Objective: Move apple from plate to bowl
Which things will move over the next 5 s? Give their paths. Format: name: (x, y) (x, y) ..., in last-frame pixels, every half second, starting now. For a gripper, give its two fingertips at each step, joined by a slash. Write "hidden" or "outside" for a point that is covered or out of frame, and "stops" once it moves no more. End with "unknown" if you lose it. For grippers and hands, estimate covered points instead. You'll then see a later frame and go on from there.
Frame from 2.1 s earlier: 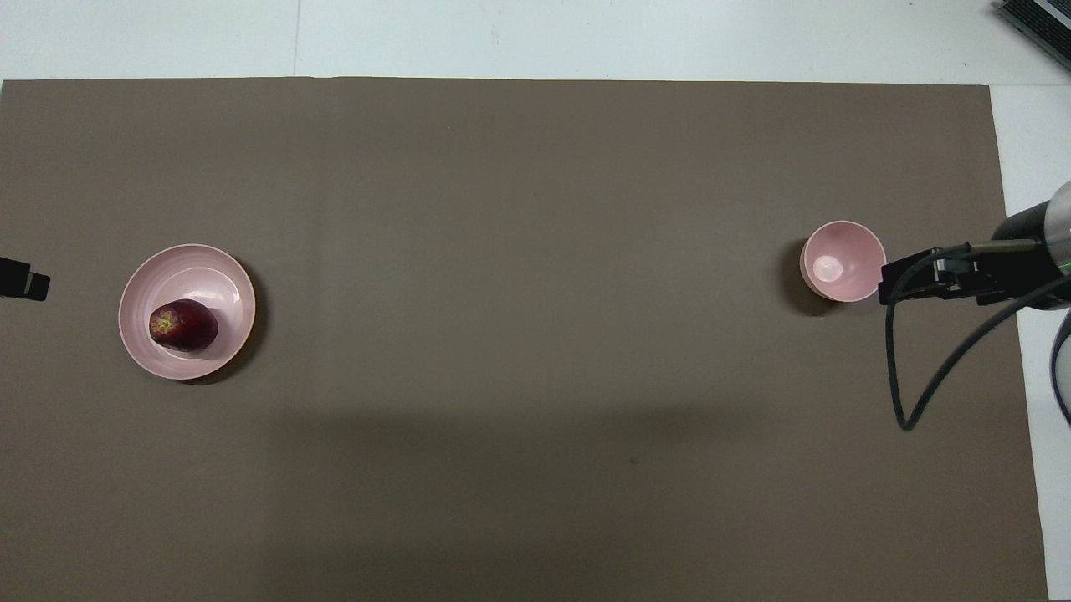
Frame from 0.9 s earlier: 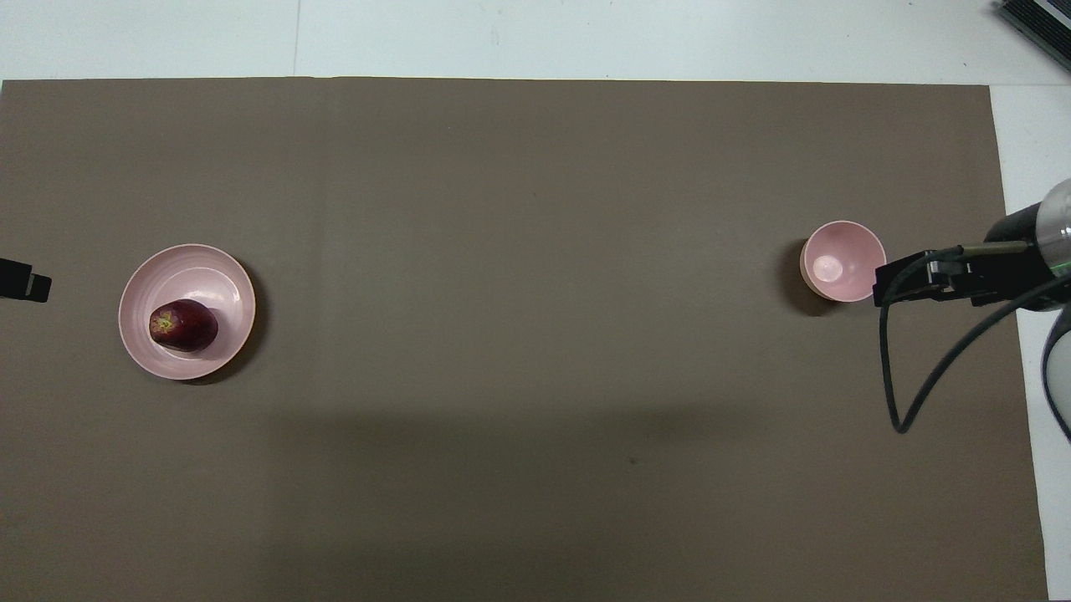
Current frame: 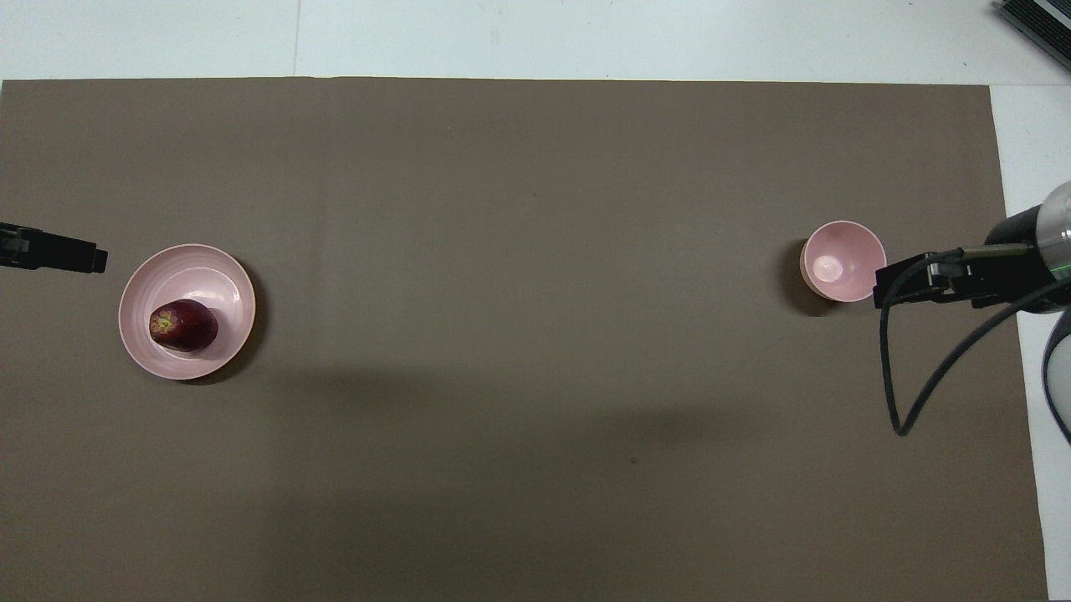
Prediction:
dark red apple: (182, 324) (182, 324) (182, 324) (182, 324) (181, 324) (175, 314) (206, 289) (288, 256) (377, 265) (428, 268) (463, 270)
robot's left gripper: (96, 260)/(8, 249) (141, 271)/(63, 256) (167, 277)/(97, 259) (189, 310)/(126, 296) (203, 325)/(143, 314) (197, 320)/(149, 312) (189, 283)/(138, 273) (300, 251)/(258, 253) (398, 255)/(361, 266) (448, 259)/(411, 273) (475, 256)/(436, 272)
robot's right gripper: (972, 297)/(881, 297) (972, 298)/(881, 298) (981, 316)/(890, 315) (992, 331)/(900, 321) (937, 357)/(854, 321) (853, 387)/(789, 328) (750, 386)/(705, 319) (649, 368)/(621, 297) (573, 335)/(564, 262) (514, 310)/(525, 239) (486, 308)/(499, 236)

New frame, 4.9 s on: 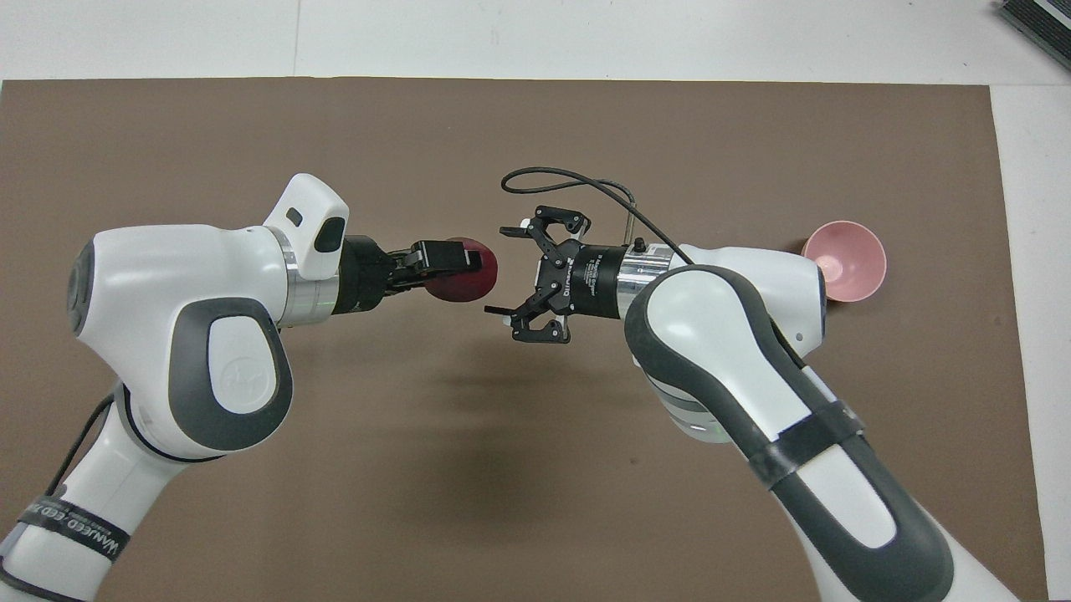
dark red apple: (460, 269) (479, 278) (477, 274) (477, 267) (487, 262) (544, 246) (646, 238) (710, 234) (794, 231) (876, 226) (887, 219)
robot's left gripper: (475, 257)/(436, 272) (493, 264)/(454, 280) (492, 261)/(453, 278) (495, 261)/(446, 282) (458, 271)/(402, 284) (352, 282)/(287, 283) (295, 275)/(225, 270) (203, 250)/(122, 246) (73, 266)/outside (83, 282)/outside (79, 289)/outside
robot's right gripper: (489, 306)/(502, 235) (475, 312)/(489, 240) (469, 304)/(480, 245) (469, 297)/(481, 238) (475, 292)/(486, 233) (540, 276)/(545, 218) (654, 265)/(641, 205) (724, 254)/(692, 203) (796, 242)/(747, 208) (911, 220)/(854, 206) (919, 210)/(863, 205)

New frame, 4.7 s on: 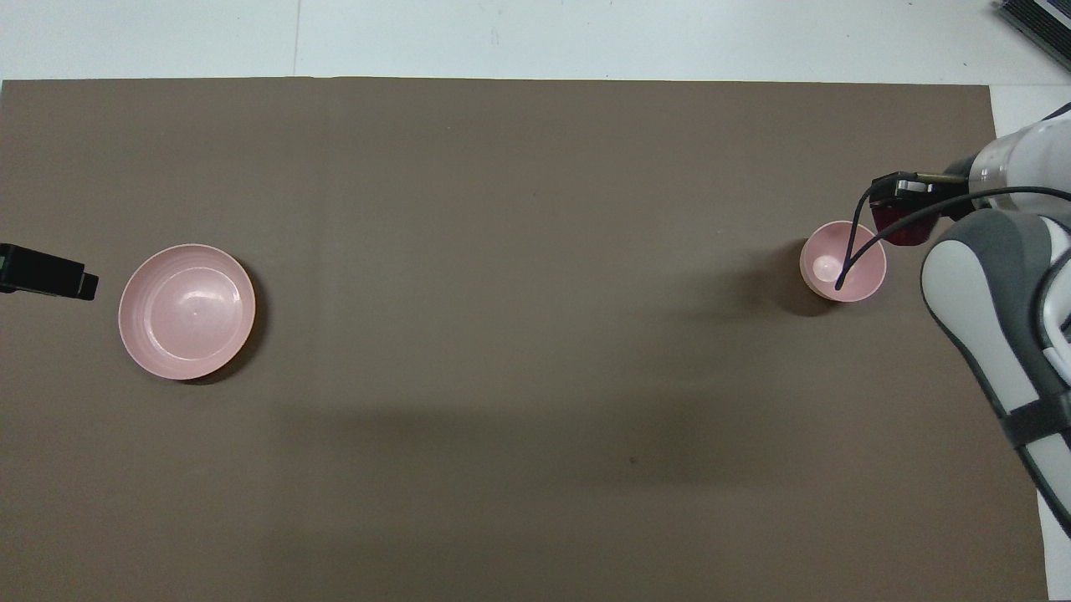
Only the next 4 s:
dark red apple: (905, 216) (874, 221) (840, 256) (845, 266) stops
robot's right gripper: (936, 206)/(878, 199) (897, 218)/(844, 214) (865, 252)/(816, 245) (912, 256)/(845, 246) (955, 272)/(877, 259) (1033, 305)/(938, 290) stops

